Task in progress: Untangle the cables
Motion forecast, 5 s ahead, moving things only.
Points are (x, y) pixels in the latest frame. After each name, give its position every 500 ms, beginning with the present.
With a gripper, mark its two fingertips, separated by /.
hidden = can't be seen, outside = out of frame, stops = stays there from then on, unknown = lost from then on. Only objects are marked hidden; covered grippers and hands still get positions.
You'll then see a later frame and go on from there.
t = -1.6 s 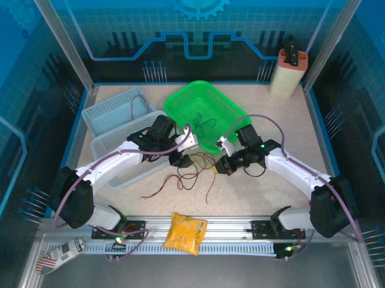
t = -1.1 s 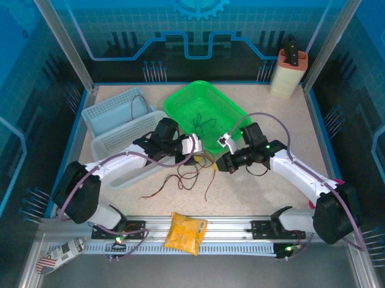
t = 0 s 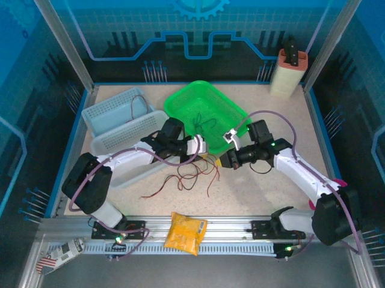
red cable: (203, 168) (208, 161) (213, 154) (215, 149) (214, 146) (214, 143) (215, 138) (215, 137) (217, 135) (217, 133) (216, 130)
red cable: (181, 176) (181, 176) (181, 176) (181, 176) (181, 176) (181, 176) (185, 174) (187, 173) (187, 173) stops
robot's left gripper: (206, 155)/(206, 156) (206, 156)/(206, 156) (207, 145)/(207, 145) (207, 140)/(207, 140) (207, 139)/(207, 140) (206, 137)/(206, 138) (204, 132)/(204, 132) (204, 131)/(205, 132) (206, 128)/(206, 129) (207, 124)/(208, 124) (207, 116)/(207, 116)
robot's right gripper: (217, 163)/(217, 163) (221, 143)/(221, 143) (231, 145)/(238, 144) (221, 165)/(228, 166) (209, 162)/(213, 164) (206, 160)/(206, 160) (216, 158)/(216, 158) (215, 161)/(222, 161) (222, 166)/(230, 166) (235, 164)/(245, 162) (241, 156)/(251, 156)

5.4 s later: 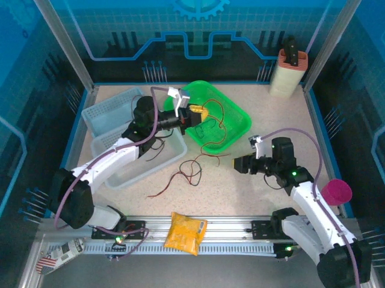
red cable: (214, 127) (214, 127) (214, 127) (214, 127) (214, 127) (215, 128) (214, 135) (208, 150) (203, 142) (180, 96) (139, 73)
robot's left gripper: (208, 111)/(208, 112) (208, 111)/(208, 111) (208, 111)/(208, 112) (208, 111)/(208, 111) (208, 111)/(208, 112) (208, 112)/(208, 112) (209, 122)/(209, 123) (207, 133)/(206, 133) (202, 121)/(202, 122) (171, 80)/(172, 81) (117, 65)/(117, 65)
robot's right gripper: (232, 161)/(239, 158) (227, 165)/(233, 160) (217, 167)/(223, 163) (216, 164)/(222, 161) (214, 163)/(218, 160) (217, 160)/(217, 160) (224, 161)/(224, 161) (226, 159)/(226, 159) (226, 164)/(226, 164) stops

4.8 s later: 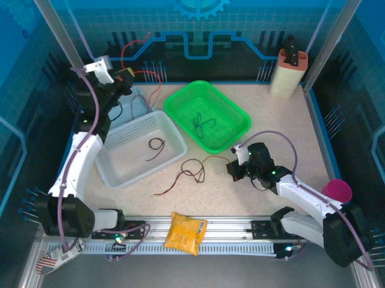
red cable: (143, 72) (129, 74) (116, 75) (126, 103) (129, 110) stops
red cable: (192, 173) (193, 173) (193, 173) (193, 173) (193, 173) (193, 173) (193, 173) (194, 172) (196, 170) (198, 168) (200, 166)
robot's left gripper: (129, 70)/(130, 70) (100, 58)/(100, 58) (98, 78)/(99, 77) (90, 88)/(109, 80) (113, 92)/(133, 90) (172, 138)/(181, 151) (196, 157)/(202, 169) (204, 156)/(208, 166) (210, 159)/(210, 159) (212, 153)/(213, 153) (213, 153)/(213, 153)
robot's right gripper: (227, 166)/(227, 166) (227, 165)/(227, 165) (228, 165)/(228, 165) (228, 165)/(228, 165) (228, 166)/(228, 166) (227, 164)/(227, 164) (226, 165)/(226, 165) (225, 166)/(225, 166) (222, 168)/(229, 163) (224, 180)/(230, 179) (214, 187)/(218, 179)

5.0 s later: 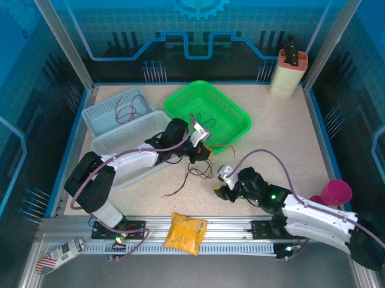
red cable: (200, 166) (200, 166) (200, 166) (200, 166) (200, 166) (202, 164) (206, 159) (209, 153) (207, 147) (203, 140) (199, 135)
black cable: (198, 170) (198, 170) (198, 170) (198, 170) (198, 170) (199, 170) (201, 171) (203, 171) (205, 170) (207, 170) (212, 167)
robot's left gripper: (213, 153)/(213, 154) (214, 153)/(214, 153) (213, 153)/(213, 153) (213, 154)/(213, 154) (213, 153)/(213, 153) (214, 153)/(214, 153) (220, 149)/(220, 149) (223, 134)/(223, 135) (216, 122)/(217, 122) (210, 121)/(211, 121) (196, 113)/(196, 113)
robot's right gripper: (214, 187)/(219, 180) (203, 187)/(205, 178) (207, 178)/(209, 169) (212, 182)/(213, 176) (212, 180)/(212, 175) (210, 175)/(210, 175) (207, 170)/(207, 170) (211, 177)/(211, 176) (214, 181)/(214, 181) (218, 179)/(218, 179) (226, 168)/(226, 168)

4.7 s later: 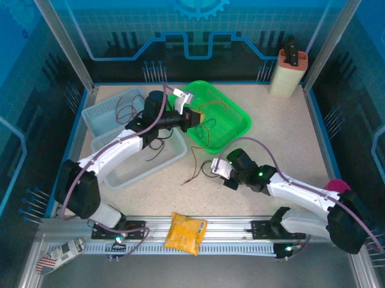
red cable: (202, 137) (197, 134) (193, 130) (192, 132) (196, 133) (198, 134) (198, 133) (194, 131) (189, 133) (185, 135) (182, 132)
black cable: (208, 169) (215, 165) (223, 161) (245, 150) (257, 149) (264, 149) (266, 149) (250, 149) (244, 156) (237, 163) (235, 166)
robot's left gripper: (204, 116)/(204, 116) (192, 114)/(192, 115) (188, 115)/(188, 115) (181, 123)/(181, 123) (181, 124)/(181, 124) (180, 125)/(181, 125) (180, 124)/(181, 124) (184, 121)/(184, 121) (184, 119)/(185, 120) (175, 124)/(176, 124) (173, 119)/(174, 119)
robot's right gripper: (222, 174)/(222, 174) (229, 167)/(229, 166) (235, 164)/(235, 163) (256, 153)/(256, 153) (269, 152)/(269, 152) (276, 152)/(276, 152) (278, 153)/(278, 153) (260, 152)/(263, 152) (248, 148)/(259, 143) (226, 164)/(231, 155) (215, 175)/(215, 164)

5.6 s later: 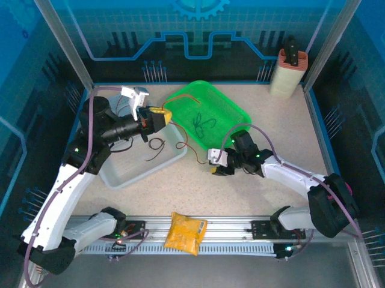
red cable: (181, 126) (181, 126) (181, 126) (181, 126) (181, 126) (179, 126) (173, 131) (168, 136) (164, 139) stops
robot's left gripper: (170, 113)/(171, 114) (170, 113)/(171, 113) (170, 113)/(171, 113) (170, 113)/(170, 113) (170, 113)/(170, 113) (168, 113)/(169, 113) (167, 116)/(168, 116) (155, 120)/(156, 120) (141, 130)/(160, 127) (161, 122)/(172, 139) (190, 145)/(191, 160)
robot's right gripper: (211, 169)/(211, 159) (210, 168)/(210, 160) (209, 166)/(209, 159) (209, 165)/(209, 159) (209, 163)/(209, 161) (209, 162)/(209, 162) stops

